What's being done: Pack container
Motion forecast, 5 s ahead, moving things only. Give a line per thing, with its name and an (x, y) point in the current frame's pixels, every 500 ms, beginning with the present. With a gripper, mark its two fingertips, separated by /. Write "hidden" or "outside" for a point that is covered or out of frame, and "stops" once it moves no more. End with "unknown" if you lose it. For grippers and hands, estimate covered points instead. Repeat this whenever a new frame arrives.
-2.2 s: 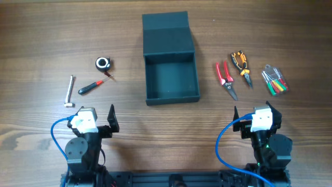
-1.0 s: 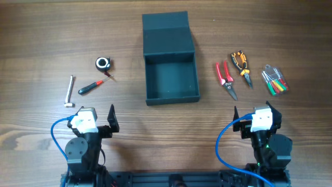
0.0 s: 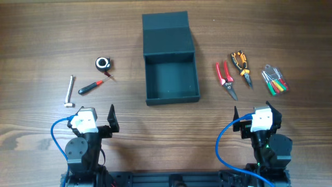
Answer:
pack of coloured screwdrivers: (275, 81) (275, 81) (275, 81) (275, 81) (275, 81) (275, 81) (275, 81) (275, 80) (276, 79) (275, 79) (275, 73)
robot's left gripper: (84, 108)/(112, 106) (84, 108)/(112, 106) (84, 108)/(112, 106) (94, 105)/(119, 105) (84, 51)/(111, 47) stops
robot's right gripper: (236, 108)/(264, 103) (236, 108)/(264, 103) (236, 108)/(264, 103) (232, 106)/(260, 98) (231, 82)/(257, 81) (254, 44)/(280, 46) (268, 74)/(291, 69) (262, 85)/(283, 80) (267, 82)/(285, 79) (267, 83)/(283, 81) (266, 73)/(281, 73)

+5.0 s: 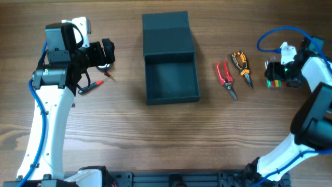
pack of coloured screwdrivers: (275, 73) (216, 64) (174, 63) (160, 74) (158, 72) (157, 72) (157, 72) (159, 73) (158, 75) stops
robot's right gripper: (266, 73)/(281, 73) (208, 47)/(225, 43) (159, 72)/(176, 73) (151, 77)/(166, 74) (150, 74)/(165, 74) (148, 74)/(163, 75) (147, 74)/(162, 74) (150, 74)/(165, 76) (148, 73)/(166, 75) (207, 21)/(229, 18) (252, 57)/(271, 55)

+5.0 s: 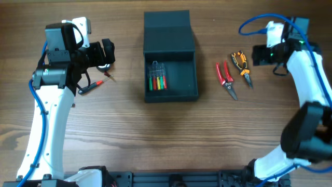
orange and black pliers: (242, 68) (242, 68) (243, 68) (246, 63) (222, 59) (185, 65) (175, 76) stops
robot's right gripper: (252, 57)/(271, 55) (236, 69)/(252, 65) (238, 70)/(248, 68) (241, 67)/(248, 67) (229, 53)/(236, 54) (180, 63)/(188, 63) (173, 76)/(180, 75) (170, 77)/(177, 77) (172, 74)/(172, 74) (173, 47)/(173, 47) (241, 60)/(246, 60)

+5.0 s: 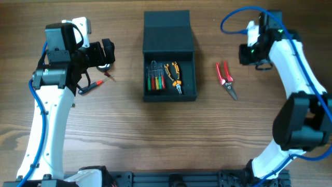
red-handled snips: (226, 79) (226, 79) (226, 79) (227, 80) (234, 79) (201, 58) (172, 73) (184, 72) (187, 75) stops
robot's right gripper: (241, 60)/(246, 60) (230, 76)/(240, 75) (226, 70)/(235, 68) (228, 75)/(230, 75) (234, 76)/(235, 76) (201, 52)/(202, 52) (174, 67)/(175, 67) (190, 64)/(191, 64) (181, 68)/(195, 67) (221, 18)/(246, 22) (261, 39)/(284, 52)

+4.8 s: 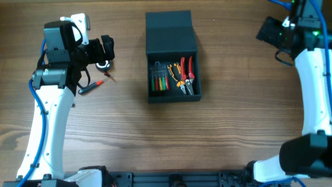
round black tape measure: (103, 64) (103, 64) (103, 64) (103, 64) (103, 64) (103, 64) (102, 65) (103, 60) (105, 50) hidden (160, 66)
robot's left gripper: (85, 45)/(112, 41) (91, 59)/(115, 53) (88, 63)/(111, 58) (87, 62)/(109, 60) (93, 62)/(112, 62) (96, 65)/(112, 65) (100, 67)/(108, 67) (99, 70)/(108, 69) (121, 45)/(131, 47) (163, 52)/(171, 58) (158, 62)/(166, 68)
robot's right gripper: (263, 31)/(287, 43) (257, 41)/(280, 54) (256, 43)/(278, 56) (255, 46)/(277, 59) stops

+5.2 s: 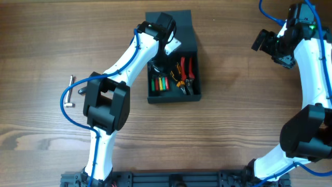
silver L-shaped socket wrench: (70, 92) (70, 92) (70, 92) (70, 92) (70, 92) (84, 77) (137, 68) (171, 88) (172, 93) stops
robot's left gripper: (155, 61)/(169, 73) (110, 52)/(130, 60) (74, 80)/(91, 77) (68, 87)/(84, 84) (70, 89)/(75, 89) (75, 79)/(75, 79) (155, 62)/(155, 62) (179, 86)/(180, 88) (163, 64)/(169, 82) (82, 67)/(97, 68) (89, 82)/(99, 89)

